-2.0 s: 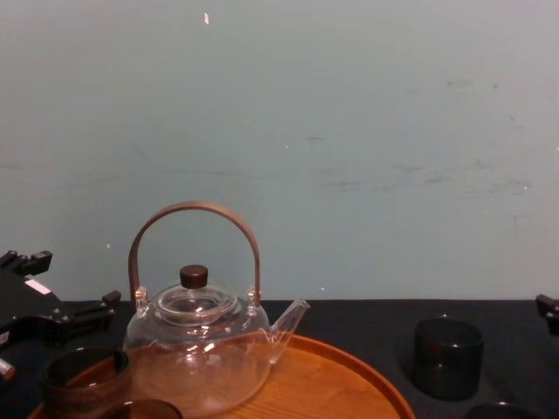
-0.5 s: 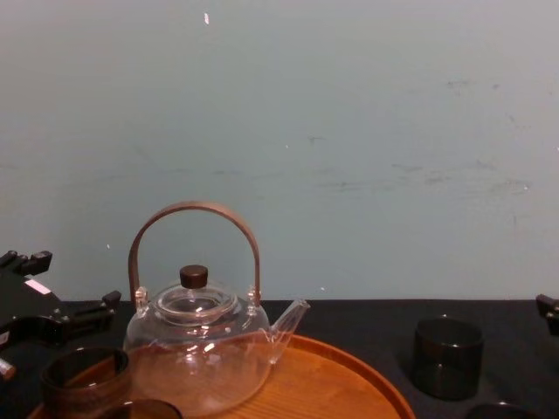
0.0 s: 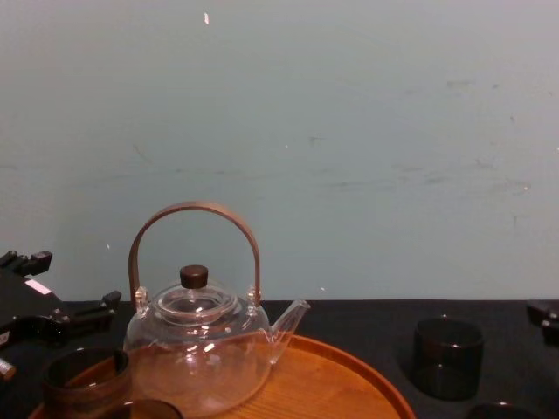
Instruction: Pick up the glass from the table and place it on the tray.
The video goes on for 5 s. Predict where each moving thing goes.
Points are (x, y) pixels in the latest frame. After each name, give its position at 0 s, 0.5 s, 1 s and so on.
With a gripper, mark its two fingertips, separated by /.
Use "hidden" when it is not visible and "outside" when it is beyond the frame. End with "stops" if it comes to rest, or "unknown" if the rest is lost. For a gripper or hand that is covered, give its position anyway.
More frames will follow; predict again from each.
dark tinted glass: (505, 414) (505, 414) (505, 414) (505, 414) (505, 414) (505, 414) (504, 413) (504, 412) (493, 411) stops
right gripper: (529, 310)/(557, 278) (510, 358)/(557, 325) (514, 401)/(557, 367) (506, 410)/(557, 392) (498, 417)/(557, 417) (485, 417)/(557, 417) (476, 417)/(547, 417) (467, 417)/(535, 417) (460, 417)/(515, 417) (456, 417)/(507, 417) (456, 417)/(507, 417)

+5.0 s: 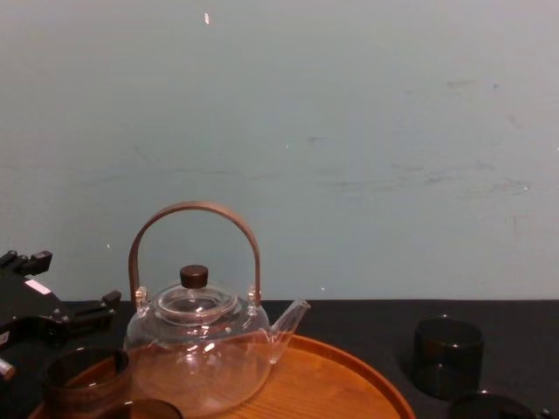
dark tinted glass: (490, 409) (449, 395) (368, 391) (295, 400) (282, 411) (276, 416) stops
right gripper: (456, 417)/(507, 417) (412, 417)/(463, 389) (331, 417)/(378, 377) (261, 417)/(307, 394) (249, 417)/(295, 412) (242, 417)/(291, 417) (233, 417)/(295, 409) (256, 416)/(320, 363) (346, 401)/(409, 341) (461, 386)/(524, 342) (505, 380)/(556, 344)

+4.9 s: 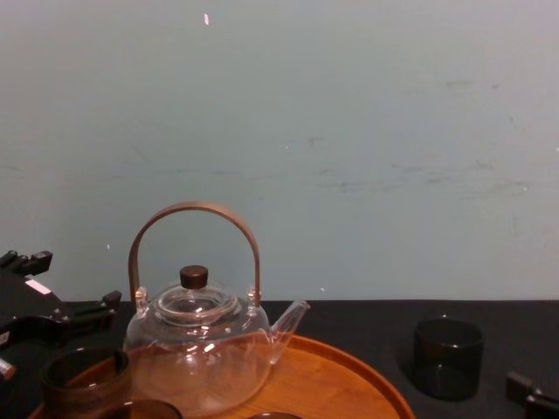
right gripper: (509, 384)/(557, 347) (490, 362)/(546, 333) (479, 347)/(538, 321) (463, 337)/(519, 313) (461, 334)/(517, 311) (462, 334)/(518, 310) (453, 341)/(508, 317) (445, 349)/(501, 328) (432, 349)/(483, 331) (416, 349)/(462, 330) (411, 349)/(456, 330)

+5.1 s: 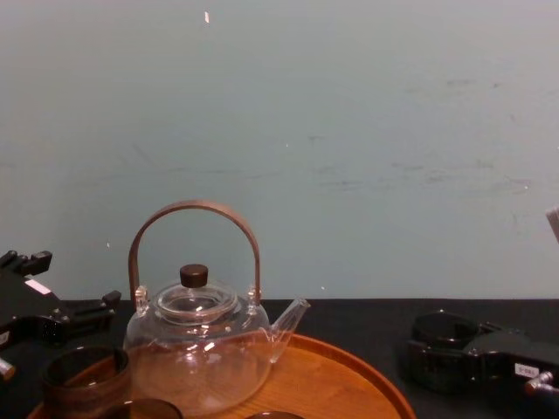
dark tinted glass: (444, 352) (445, 351) (445, 351) (444, 349) (423, 329) (357, 323) (319, 340) (315, 346) (316, 347) (318, 354) (320, 362)
right gripper: (411, 349)/(455, 330) (411, 348)/(456, 329) (411, 348)/(456, 329) (411, 346)/(455, 327) (390, 328)/(431, 307) (326, 326)/(363, 299) (288, 345)/(326, 315) (283, 351)/(322, 320) (284, 352)/(323, 321) (287, 358)/(325, 328) (289, 367)/(326, 336)

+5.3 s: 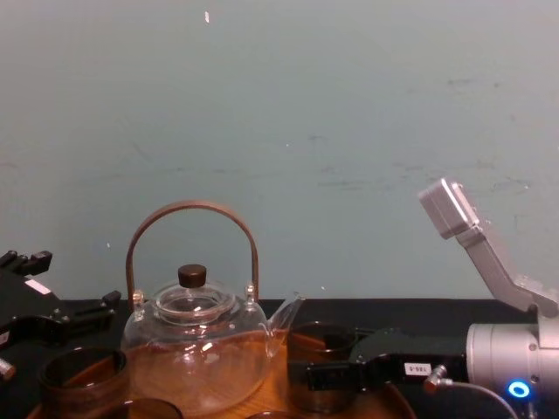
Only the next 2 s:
right gripper: (290, 372)/(328, 341) (293, 354)/(333, 323) (312, 337)/(354, 307) (390, 323)/(436, 295) (469, 308)/(518, 283)

